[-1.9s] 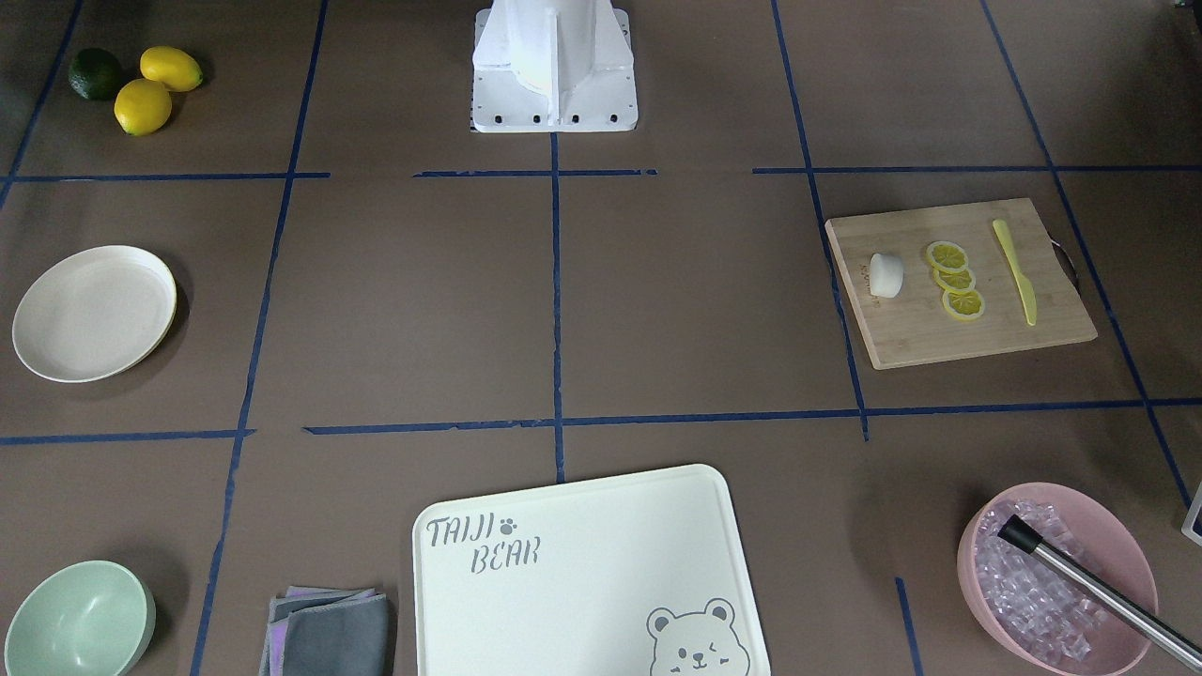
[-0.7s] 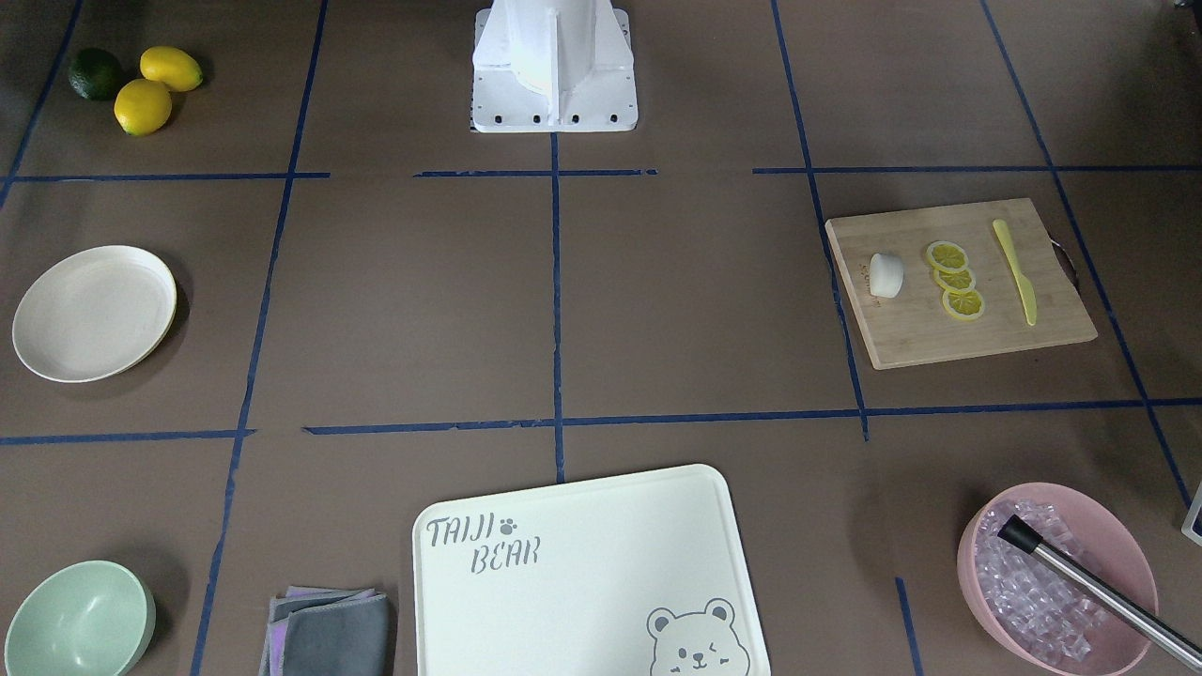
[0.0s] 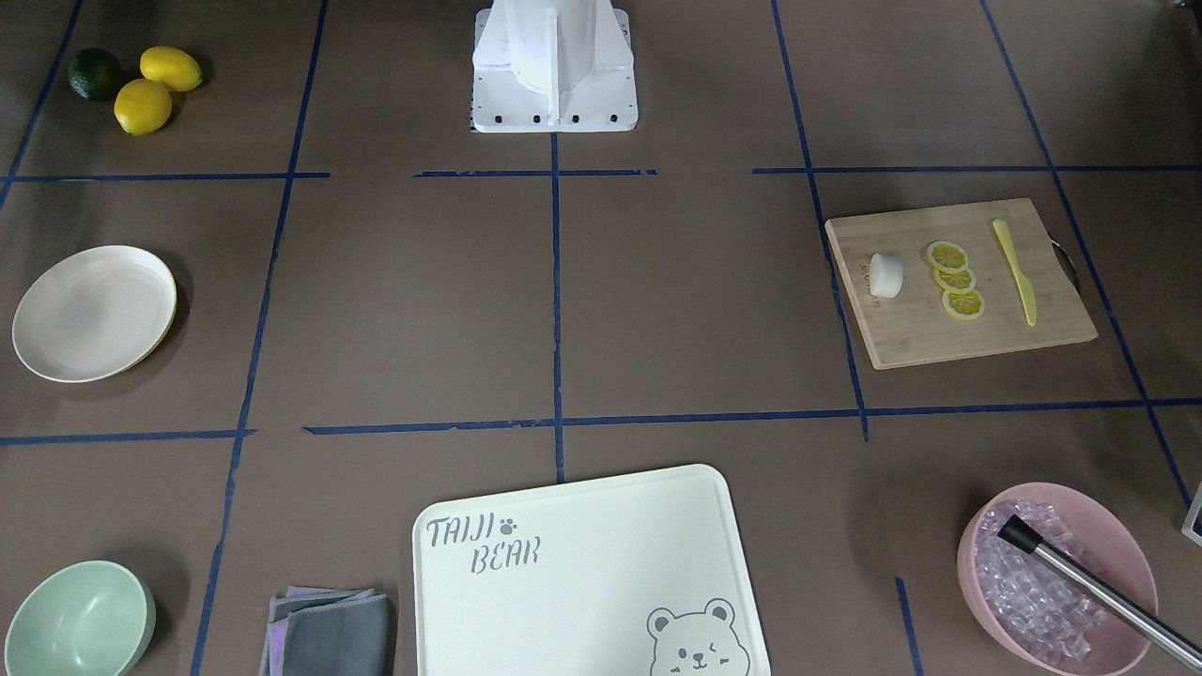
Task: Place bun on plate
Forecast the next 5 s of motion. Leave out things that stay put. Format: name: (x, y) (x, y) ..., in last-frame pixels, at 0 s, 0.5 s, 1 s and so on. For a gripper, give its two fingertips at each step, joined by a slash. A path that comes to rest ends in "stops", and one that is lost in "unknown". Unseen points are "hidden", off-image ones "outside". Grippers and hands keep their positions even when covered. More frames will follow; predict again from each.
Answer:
round white plate: (94, 314) (94, 314) (94, 314) (110, 311) (179, 302) (247, 292) (340, 290) (458, 296) (577, 302) stops
robot's left gripper: outside outside outside outside outside outside outside outside outside outside/(1148, 213) (1063, 249)/(1001, 238)
robot's right gripper: outside (31, 306)/outside (56, 312)/outside (58, 314)/(18, 314) (50, 309)/(43, 309) (109, 293)/(106, 294) (323, 277)/(321, 278) (480, 284)/(477, 284) (517, 288)/(514, 287) (513, 296)/(475, 292) (321, 299)/(264, 290)

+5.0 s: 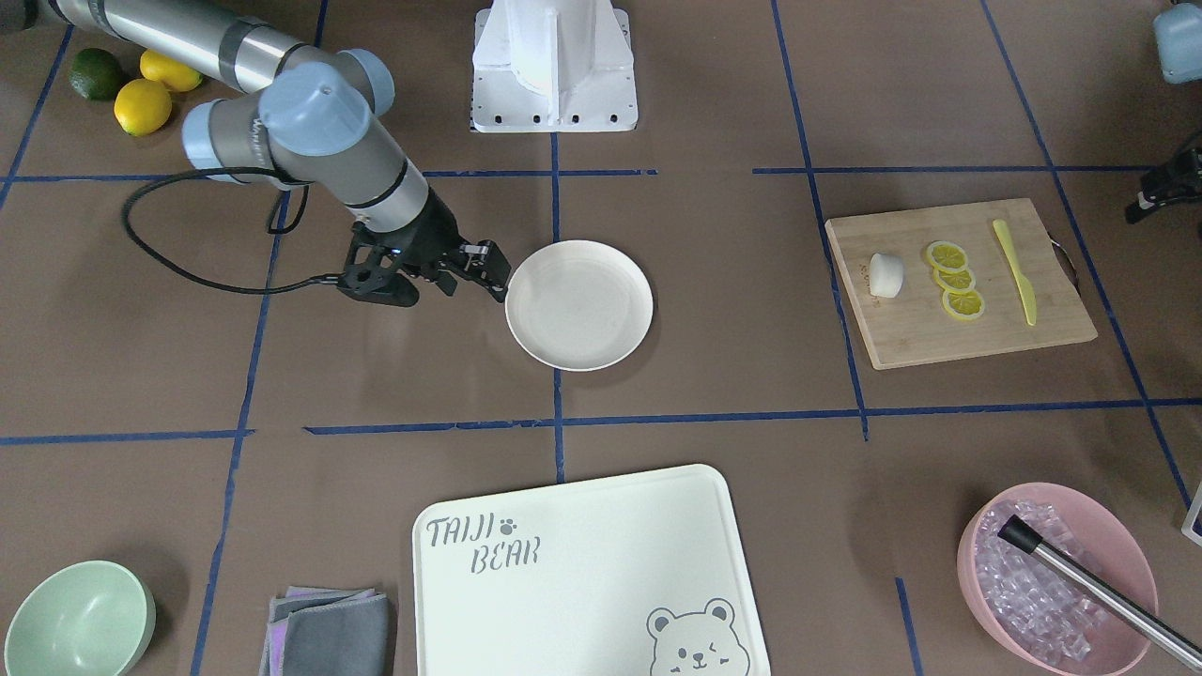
small white bun: (885, 276) (885, 276) (885, 276) (885, 276) (882, 276) (850, 279) (747, 287) (645, 296) (569, 307) (571, 321) (572, 320)
robot's left gripper: (1071, 248)/(1008, 237) (960, 265)/(900, 258) (920, 274)/(860, 265) (908, 276)/(855, 268) (902, 277)/(863, 271) (878, 270)/(858, 266) (766, 236)/(746, 232) (613, 239)/(591, 237) (575, 308)/(554, 308) (580, 316)/(558, 317) (585, 315)/(559, 316)
robot's right gripper: (336, 299)/(278, 290) (88, 282)/(24, 285) outside stops

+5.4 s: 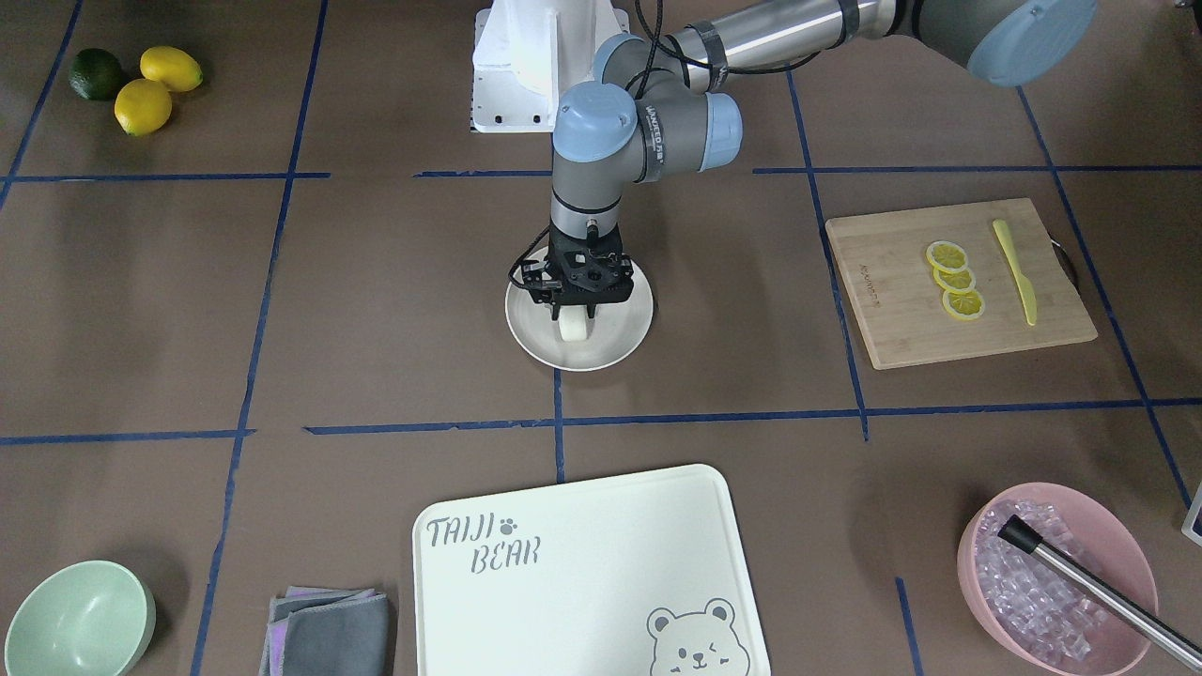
robot's left gripper: (596, 312)/(550, 314) (608, 295)/(545, 297) (670, 261)/(602, 258) (836, 251)/(763, 239) (1108, 248)/(1029, 228) outside/(1192, 223) outside/(1199, 203) outside/(1197, 196) outside/(1192, 178) outside/(1186, 164) outside/(1179, 148)

